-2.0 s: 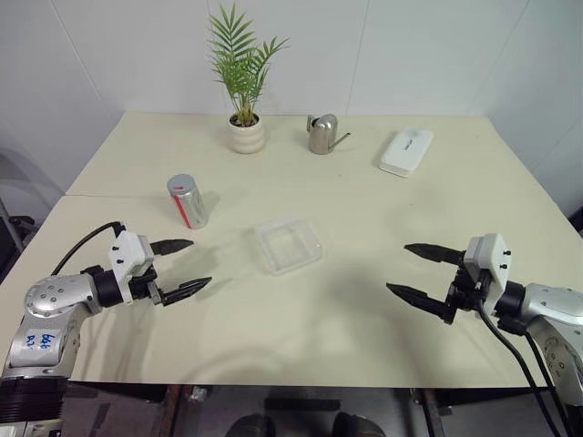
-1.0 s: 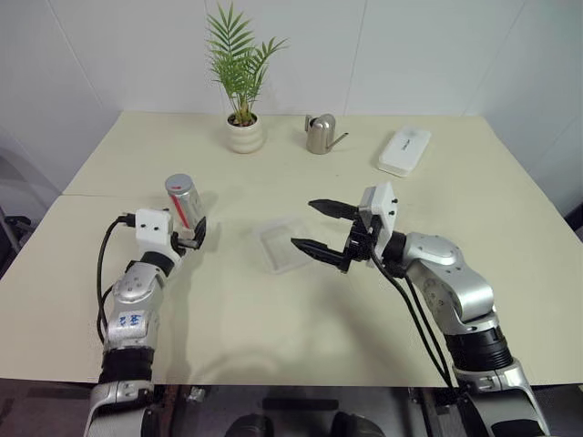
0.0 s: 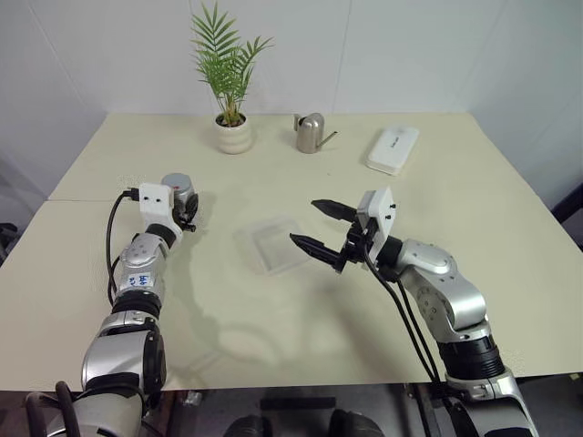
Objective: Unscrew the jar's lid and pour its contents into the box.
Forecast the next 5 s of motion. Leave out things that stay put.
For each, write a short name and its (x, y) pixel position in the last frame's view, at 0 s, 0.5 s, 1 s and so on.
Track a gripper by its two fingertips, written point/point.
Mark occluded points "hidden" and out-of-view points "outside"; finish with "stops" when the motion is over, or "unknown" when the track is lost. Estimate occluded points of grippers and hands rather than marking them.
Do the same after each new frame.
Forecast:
silver jar with red stripe: (183, 203) (205, 221) (229, 244) (235, 245) (250, 253) (263, 261) (246, 248) (251, 243) stops
grey lid with red arrow: (176, 183) (198, 201) (222, 220) (229, 220) (245, 227) (259, 235) (241, 222) (248, 217) stops
left gripper: (196, 193)/(169, 190) (223, 221)/(201, 207) (245, 247)/(227, 228) (252, 249)/(235, 228) (274, 257)/(256, 234) (286, 270)/(271, 244) (271, 254)/(254, 231) (275, 249)/(258, 228) stops
right gripper: (290, 235)/(311, 202) (259, 226)/(282, 192) (218, 233)/(239, 197) (215, 231)/(232, 203) (230, 240)/(236, 210) (252, 253)/(241, 218) (252, 229)/(253, 185) (210, 233)/(222, 190) (251, 230)/(255, 188) (261, 220)/(271, 180) (239, 230)/(248, 189)

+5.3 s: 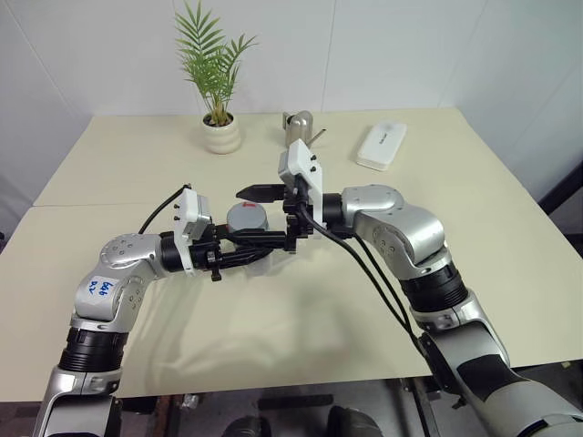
silver jar with red stripe: (251, 243) (250, 244) (249, 246) (248, 245) (244, 247) (237, 240) (241, 230) (241, 207) (248, 177) (260, 171) (251, 171)
grey lid with red arrow: (247, 218) (246, 219) (245, 222) (244, 221) (287, 206) (347, 231) (373, 253) (380, 254) (385, 256) stops
left gripper: (274, 249)/(256, 227) (273, 251)/(256, 228) (273, 253)/(255, 230) (272, 253)/(255, 230) (268, 256)/(250, 233) (261, 248)/(243, 227) (266, 239)/(248, 218) (259, 220)/(245, 200) (266, 178)/(247, 176) (280, 165)/(259, 172) (267, 159)/(245, 167)
right gripper: (225, 237)/(235, 195) (233, 237)/(241, 193) (237, 238)/(241, 191) (229, 239)/(233, 201) (270, 218)/(278, 191) (331, 236)/(345, 219) (355, 253)/(379, 237) (344, 252)/(358, 221) (341, 256)/(354, 220) (338, 257)/(354, 224) (336, 260)/(352, 227)

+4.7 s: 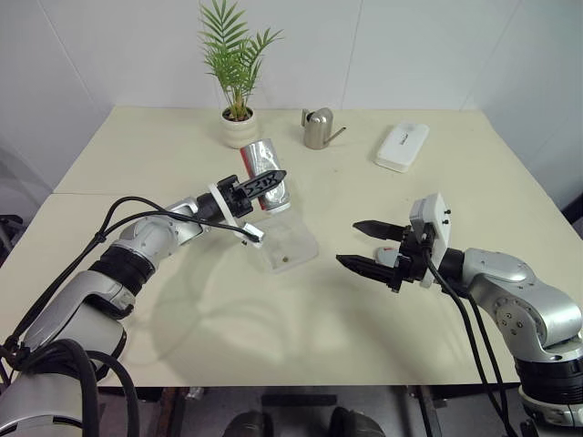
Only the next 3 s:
silver jar with red stripe: (265, 176) (241, 168) (162, 188) (125, 220) (123, 226) (115, 228) (109, 230)
grey lid with red arrow: (389, 257) (384, 256) (381, 254) (380, 254) stops
small brown pellet: (285, 259) (271, 264) (271, 263) (271, 263) (270, 263) stops
left gripper: (286, 172)/(265, 177) (254, 150)/(231, 161) (178, 188)/(152, 184) (145, 219)/(111, 215) (137, 252)/(95, 241) (153, 277)/(120, 248) (201, 269)/(180, 226)
right gripper: (335, 257)/(353, 224) (336, 262)/(352, 229) (339, 263)/(353, 229) (336, 261)/(349, 225) (332, 256)/(343, 216) (348, 255)/(357, 212) (370, 261)/(379, 219)

